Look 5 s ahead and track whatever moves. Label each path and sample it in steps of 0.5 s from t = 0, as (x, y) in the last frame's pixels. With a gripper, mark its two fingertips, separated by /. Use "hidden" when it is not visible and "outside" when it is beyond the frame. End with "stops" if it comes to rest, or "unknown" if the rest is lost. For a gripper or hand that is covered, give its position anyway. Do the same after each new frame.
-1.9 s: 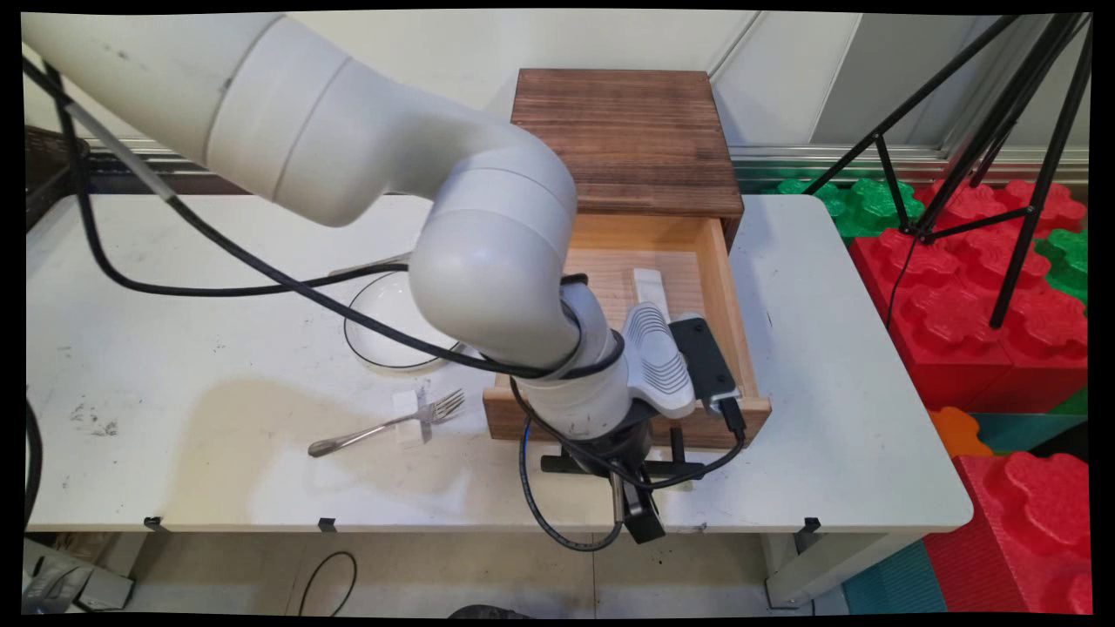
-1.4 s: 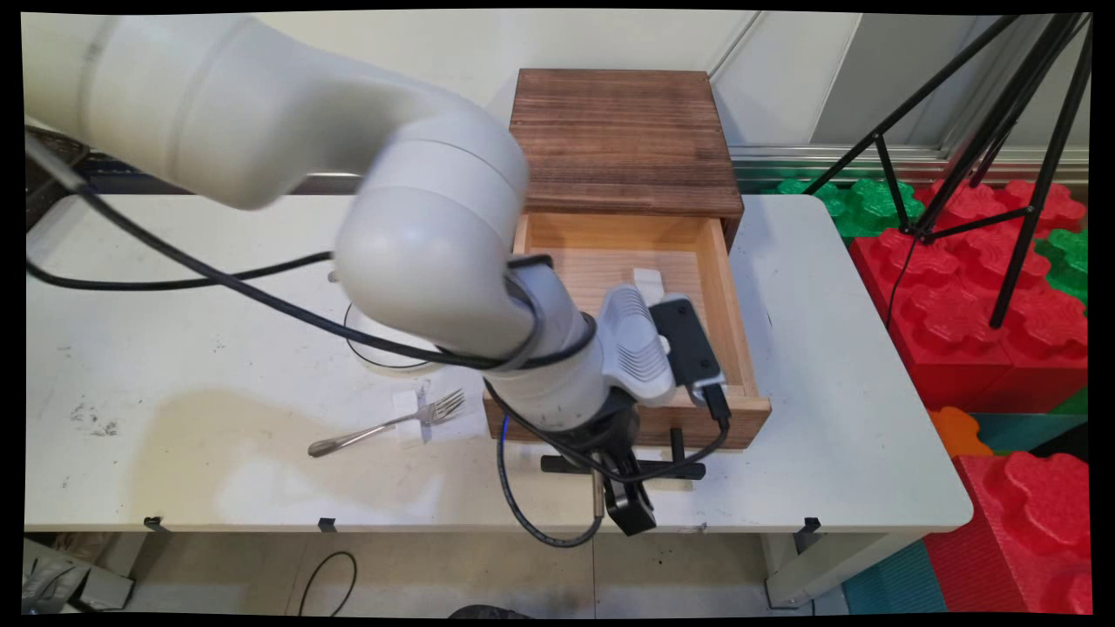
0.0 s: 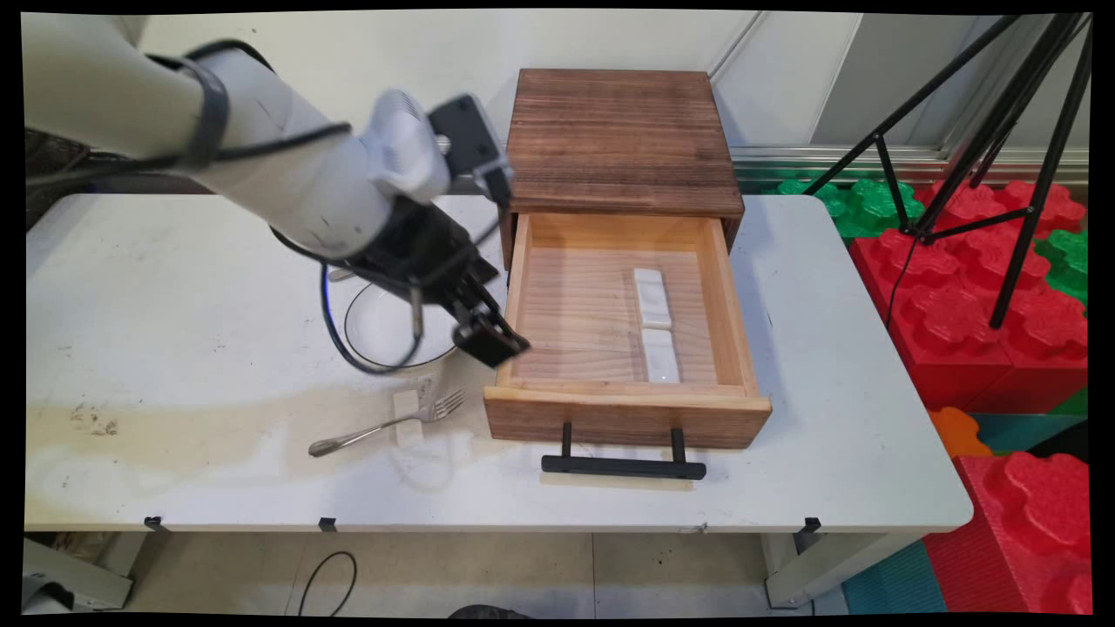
black robot gripper: (516, 352)/(491, 277) (469, 300)/(448, 236) (430, 260)/(412, 217) (402, 240)/(390, 211) (390, 240)/(381, 217) (390, 248)/(382, 226) (392, 257)/(385, 236) (394, 265)/(387, 245) (395, 266)/(390, 251) (394, 265)/(391, 254) (390, 259)/(386, 249)

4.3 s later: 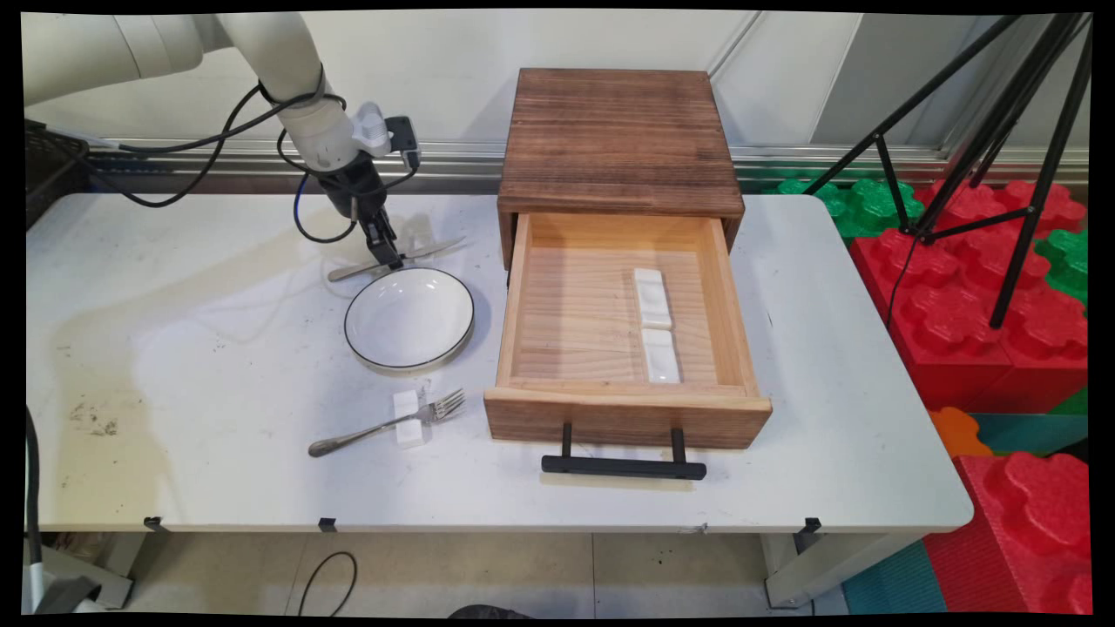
silver table knife: (397, 260) (393, 255) (388, 239) (381, 206) (375, 173) (393, 151) (439, 142) (486, 143) (537, 172) (589, 204) (620, 233)
black robot gripper: (395, 266)/(392, 256) (391, 261)/(388, 251) (387, 244)/(383, 234) (382, 211)/(378, 201) (377, 178)/(374, 168) (396, 156)/(392, 146) (443, 147)/(438, 137) (489, 150)/(483, 138) (538, 180)/(534, 168) (589, 214)/(586, 200) (624, 244)/(620, 230)

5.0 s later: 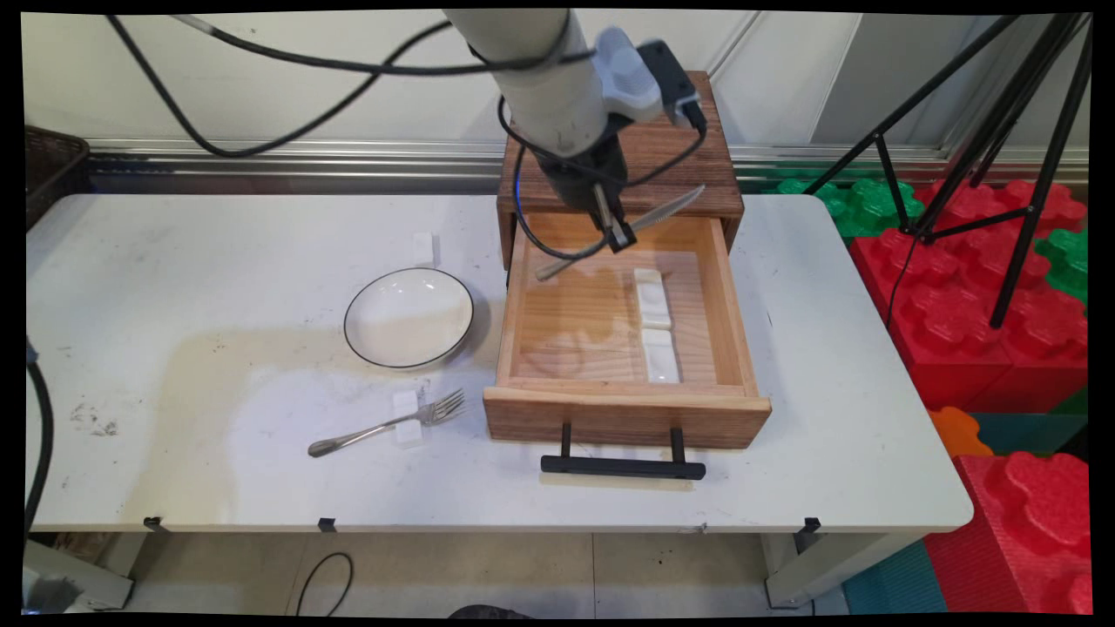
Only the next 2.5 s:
silver table knife: (620, 233) (628, 256) (629, 278) (627, 288) stops
black robot gripper: (624, 244)/(620, 230) (632, 267)/(628, 253) (630, 289)/(627, 275) (625, 300)/(622, 286) stops

